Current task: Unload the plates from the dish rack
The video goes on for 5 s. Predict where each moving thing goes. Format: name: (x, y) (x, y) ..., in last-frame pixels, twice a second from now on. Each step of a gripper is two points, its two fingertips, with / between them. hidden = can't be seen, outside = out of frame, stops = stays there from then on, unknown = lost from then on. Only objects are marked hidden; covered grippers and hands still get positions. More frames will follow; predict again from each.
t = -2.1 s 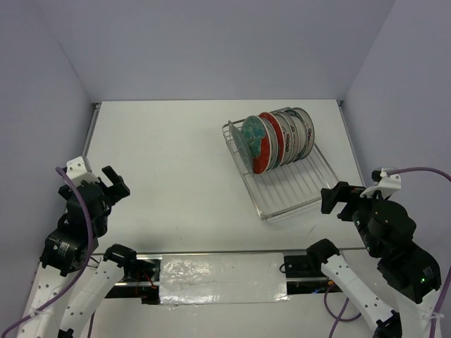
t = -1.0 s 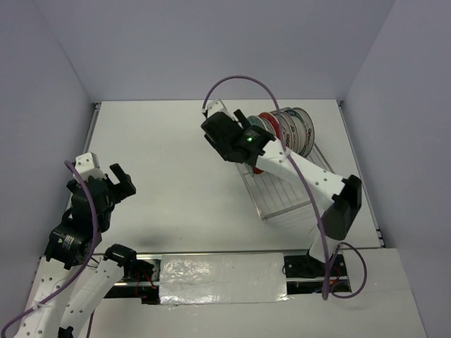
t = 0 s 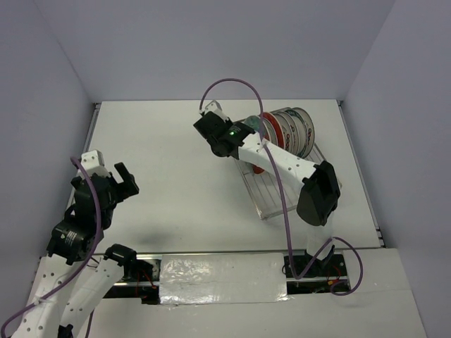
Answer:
plain teal plate: (240, 145) hidden (238, 155) (211, 178) (196, 172) (165, 149) (166, 141) (170, 144) stops
robot's left gripper: (105, 183)/(132, 175) (109, 183)/(135, 175) (156, 163)/(173, 171) (170, 168)/(181, 182) (179, 170)/(179, 170) (143, 151)/(144, 151) (152, 144)/(153, 143) (145, 161)/(156, 145) (108, 161)/(126, 144) (107, 180)/(130, 168) (109, 179)/(132, 168)
robot's right gripper: (241, 138)/(242, 137) (243, 118)/(245, 117) (256, 148)/(258, 146) (229, 160)/(230, 158) (220, 155)/(235, 136) (266, 137)/(290, 134) (259, 159)/(280, 151) (257, 146)/(282, 141) (264, 138)/(278, 133) (266, 136)/(270, 134) (260, 134)/(262, 133)

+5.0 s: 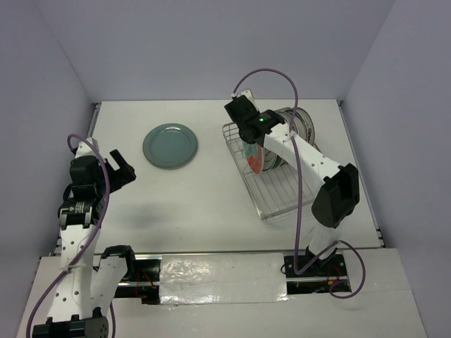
red plate with teal flower: (252, 144) (246, 139) (224, 156) (197, 159) (183, 149) (170, 140) (171, 143) stops
robot's left gripper: (109, 179)/(132, 168) (127, 165)/(147, 158) (161, 150)/(170, 155) (173, 161)/(173, 161) (154, 154)/(154, 154) (153, 145)/(153, 145) (152, 157)/(162, 141) (142, 164)/(155, 148) (121, 154)/(139, 139) (126, 173)/(146, 166) (128, 174)/(149, 168)
robot's right gripper: (260, 134)/(262, 133) (268, 108)/(269, 108) (244, 146)/(246, 145) (221, 138)/(222, 137) (256, 123)/(279, 125) (268, 144)/(292, 142) (265, 150)/(289, 147) (265, 149)/(291, 147) (273, 134)/(285, 131) (276, 128)/(283, 126) (280, 127)/(282, 127)

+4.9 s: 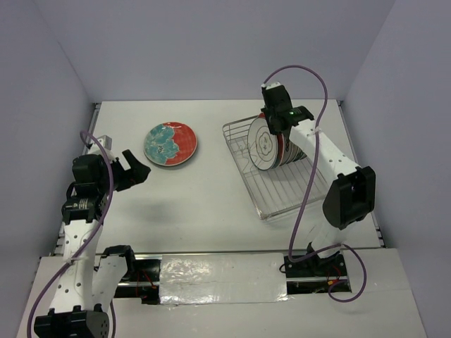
red plate with teal flower: (270, 140) (274, 133) (285, 110) (247, 135) (207, 152) (192, 148) (169, 144) stops
robot's left gripper: (128, 175)/(148, 168) (129, 175)/(150, 168) (131, 174)/(151, 168) (151, 151)/(165, 159) (162, 160)/(169, 167) (167, 154)/(167, 154) (151, 154)/(151, 154) (155, 149)/(155, 149) (150, 152)/(160, 135) (151, 156)/(166, 142) (138, 167)/(155, 152)
robot's right gripper: (280, 128)/(281, 127) (282, 124)/(283, 123) (307, 85)/(309, 85) (265, 127)/(267, 126) (225, 135)/(226, 134) (215, 130)/(217, 128) (264, 120)/(285, 121) (264, 145)/(287, 143) (263, 150)/(286, 147) (260, 155)/(283, 153) (265, 143)/(284, 141)

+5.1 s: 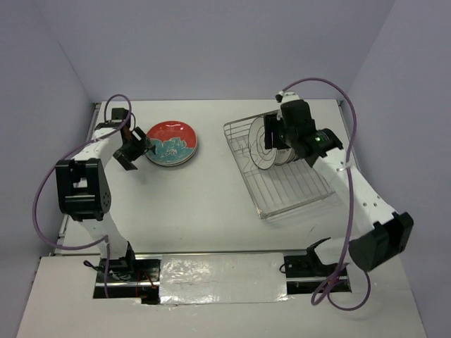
white plate with thin dark rim: (264, 143) (262, 142) (262, 128) (217, 152) (197, 164) (194, 171) (194, 193) (194, 196) stops
robot's left gripper: (136, 167)/(153, 153) (122, 166)/(144, 157) (137, 171)/(157, 166) (163, 153)/(174, 159) (176, 160)/(176, 160) (176, 181)/(176, 181) (176, 196)/(177, 195) (159, 200)/(174, 188) (141, 186)/(161, 177) (138, 176)/(160, 172) (140, 178)/(161, 175)
robot's right gripper: (266, 140)/(283, 138) (274, 133)/(275, 133) (275, 119)/(275, 119) (237, 137)/(238, 137) (216, 149)/(216, 149) (257, 137)/(278, 138) (266, 134)/(289, 132) (283, 128)/(292, 126) (282, 129)/(292, 126) (286, 122)/(297, 119) (290, 125)/(293, 124)

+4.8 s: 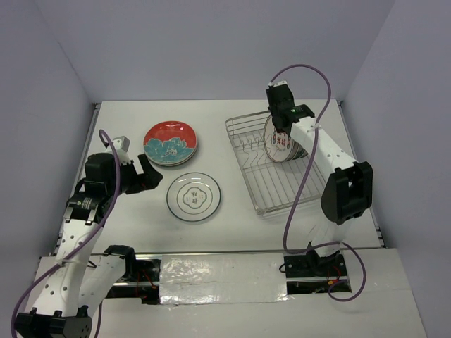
white plate with red characters: (279, 137) (280, 134) (276, 117) (227, 152) (204, 164) (190, 176) (189, 192) (191, 195) stops
robot's left gripper: (139, 179)/(161, 175) (140, 178)/(162, 175) (144, 177)/(165, 174) (170, 160)/(181, 165) (180, 163)/(180, 163) (171, 179)/(171, 179) (168, 196)/(175, 192) (160, 199)/(176, 190) (158, 206)/(175, 196) (137, 177)/(159, 171) (140, 182)/(161, 177)
robot's right gripper: (286, 126)/(294, 124) (292, 123)/(292, 123) (299, 109)/(299, 109) (251, 140)/(251, 140) (230, 150)/(230, 150) (252, 138)/(274, 137) (262, 145)/(286, 144) (263, 127)/(289, 126) (285, 117)/(308, 117) (292, 124)/(300, 123) (298, 120)/(299, 120)

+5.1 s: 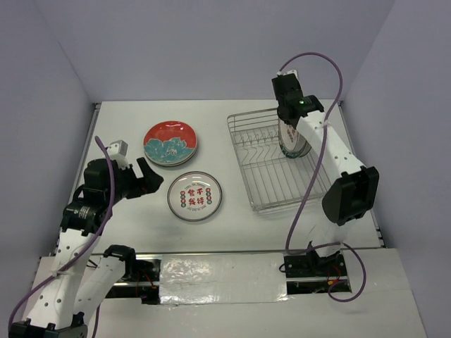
white plate with red characters: (288, 126) (251, 144) (209, 171) (200, 176) (195, 192) stops
white plate with green lettered rim: (294, 132) (294, 132) (294, 132) (294, 132) (294, 132) (294, 132) (294, 132) (294, 132) (293, 132) (296, 115) (232, 147)
robot's left gripper: (140, 182)/(162, 178) (165, 164)/(180, 167) (180, 167)/(180, 167) (176, 172)/(176, 172) (172, 193)/(173, 192) (152, 190)/(171, 181) (145, 178)/(166, 174) (152, 181)/(173, 179) (154, 182)/(175, 181) (154, 181)/(174, 180) (167, 172)/(182, 179)
robot's right gripper: (299, 117)/(300, 116) (262, 128)/(263, 128) (228, 159)/(228, 159) (228, 157)/(245, 153) (256, 154)/(280, 151) (263, 143)/(288, 141) (291, 127)/(306, 124) (298, 121)/(310, 118) (305, 124)/(307, 123) (311, 112)/(313, 112) (261, 131)/(262, 131)

